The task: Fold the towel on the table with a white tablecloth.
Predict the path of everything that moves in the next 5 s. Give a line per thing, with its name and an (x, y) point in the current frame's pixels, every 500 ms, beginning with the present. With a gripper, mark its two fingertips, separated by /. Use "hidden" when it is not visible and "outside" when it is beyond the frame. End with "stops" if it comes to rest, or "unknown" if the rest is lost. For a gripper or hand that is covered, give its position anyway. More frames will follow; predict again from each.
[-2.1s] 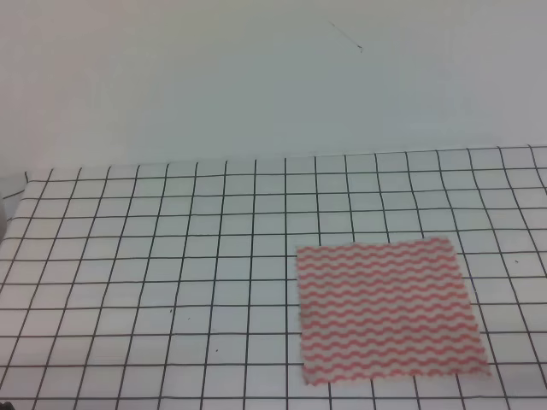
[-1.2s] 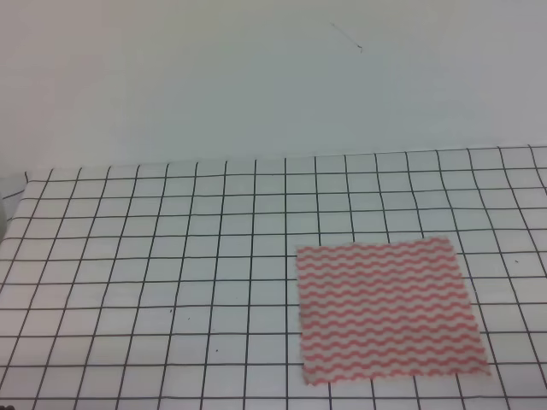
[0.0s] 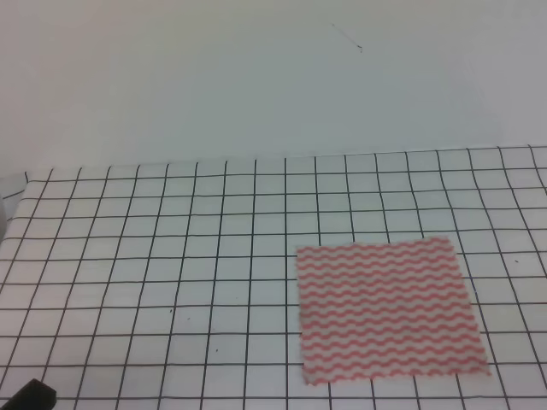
left gripper: (55, 392)/(53, 401) (26, 375)/(26, 385) outside (152, 311)/(153, 331) (199, 316)/(200, 334) (270, 313)/(273, 338) (307, 320)/(308, 357) (318, 329)/(315, 371) (325, 324)/(321, 367) (329, 306)/(327, 349) (330, 297)/(326, 343)
right gripper: outside outside outside (538, 279)/(541, 296) (526, 283)/(529, 301) (512, 289)/(516, 307) (506, 293)/(510, 311) stops

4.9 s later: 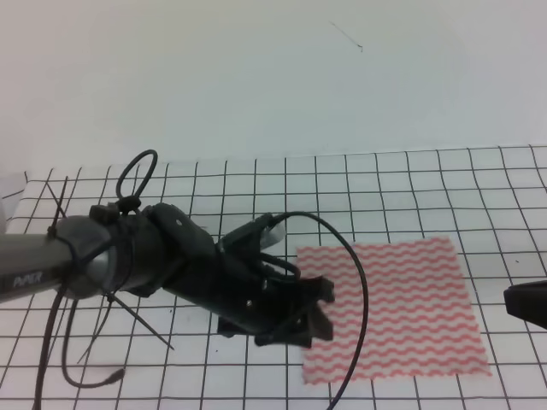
pink and white wavy towel: (390, 311) (390, 311) (396, 306) (394, 307) (393, 309) (393, 309) (394, 309) (397, 308) (399, 306) (399, 303) (395, 296)
left gripper: (331, 290)/(330, 337) (327, 325)/(311, 367) (332, 318)/(321, 364) (332, 304)/(323, 353) (331, 290)/(325, 342) (331, 297)/(320, 346) (335, 297)/(324, 346) (346, 288)/(340, 338) (351, 277)/(346, 327) (345, 269)/(340, 316) (329, 248)/(330, 292)
right gripper: (504, 292)/(508, 311) (504, 292)/(508, 311) (503, 295)/(507, 313) (503, 295)/(507, 313) (503, 295)/(507, 313) (503, 295)/(507, 314) (503, 296)/(507, 315) (503, 296)/(507, 316) (503, 296)/(507, 316) (505, 294)/(508, 313) (513, 280)/(517, 297)

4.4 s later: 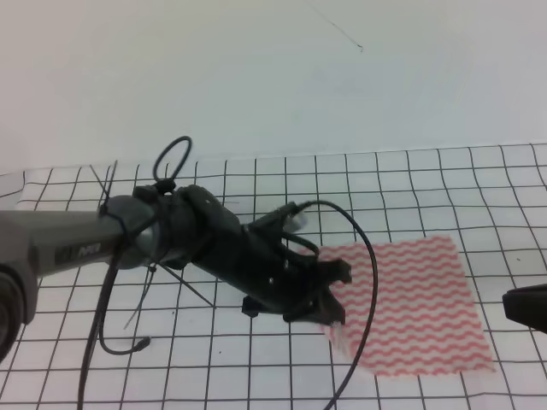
pink and white wavy towel: (400, 305) (396, 297) (392, 290) stops
left gripper: (349, 273)/(342, 321) (333, 252)/(332, 297) (316, 231)/(322, 273) (303, 213)/(311, 250) (294, 202)/(298, 230) (285, 191)/(285, 210) (280, 186)/(278, 200) (282, 191)/(279, 205) (283, 196)/(281, 210) stops
right gripper: (503, 296)/(507, 316) (511, 283)/(515, 300) (519, 269)/(523, 284) (516, 262)/(524, 275) (497, 266)/(513, 277) (478, 270)/(502, 280) (464, 276)/(492, 284) (458, 286)/(486, 292) (452, 296)/(479, 300) (451, 297)/(478, 297) (440, 294)/(465, 291)

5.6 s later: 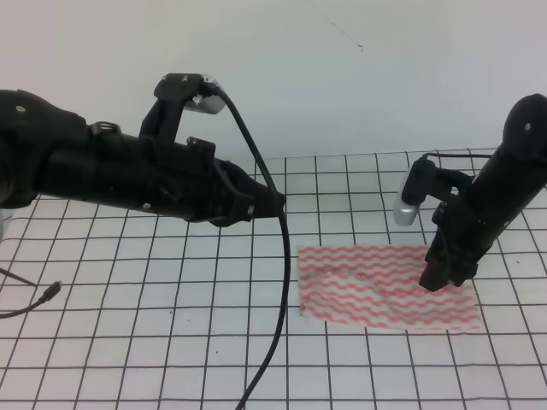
left gripper: (284, 198)/(281, 212) (286, 200)/(283, 214) (288, 202)/(285, 216) (289, 205)/(286, 218) stops
right gripper: (423, 284)/(450, 284) (433, 283)/(460, 285) (444, 282)/(470, 285) (460, 280)/(482, 282) (463, 291)/(481, 294) (464, 291)/(482, 294) (465, 292)/(483, 294) (464, 292)/(483, 294) (462, 290)/(480, 294) (457, 297)/(473, 301) (456, 298)/(472, 303)

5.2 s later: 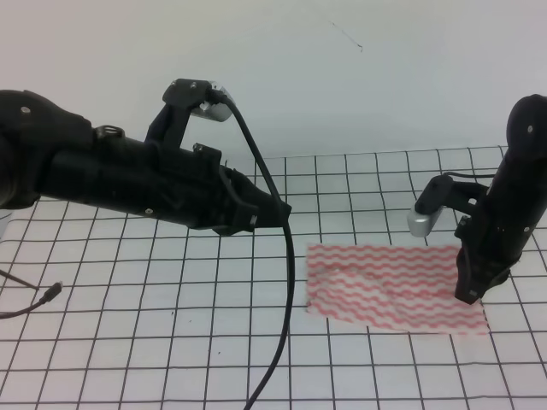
pink and white wavy towel: (396, 288) (396, 288) (396, 288) (396, 288) (396, 288) (396, 288) (396, 288) (395, 287) (394, 283) (393, 278) (394, 277)
right gripper: (457, 296)/(474, 301) (457, 298)/(474, 302) (457, 299)/(473, 303) (454, 296)/(470, 300) (462, 277)/(485, 283) (460, 283)/(482, 289) (458, 297)/(476, 301) (458, 292)/(478, 297) (457, 271)/(478, 281) (454, 249)/(472, 267) (450, 251)/(469, 268)

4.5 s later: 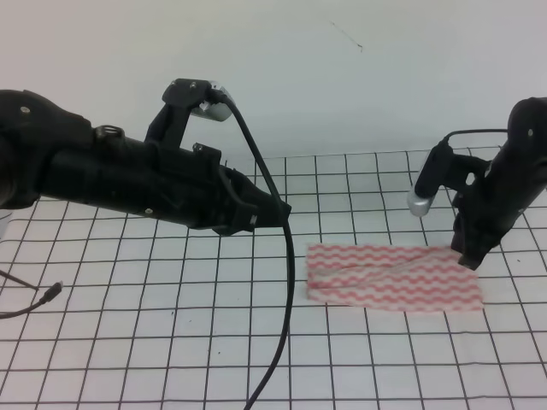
left gripper: (290, 208)/(287, 221) (290, 208)/(287, 221) (273, 209)/(270, 223) (264, 215)/(261, 228) (245, 200)/(242, 214) (221, 183)/(217, 198) stops
right gripper: (454, 249)/(472, 267) (450, 251)/(469, 268) (438, 236)/(463, 253) (402, 227)/(435, 243) (356, 245)/(385, 256) (337, 262)/(365, 267) (337, 275)/(367, 278) (328, 277)/(361, 281) (322, 276)/(356, 282) (320, 263)/(350, 274) (316, 249)/(342, 265)

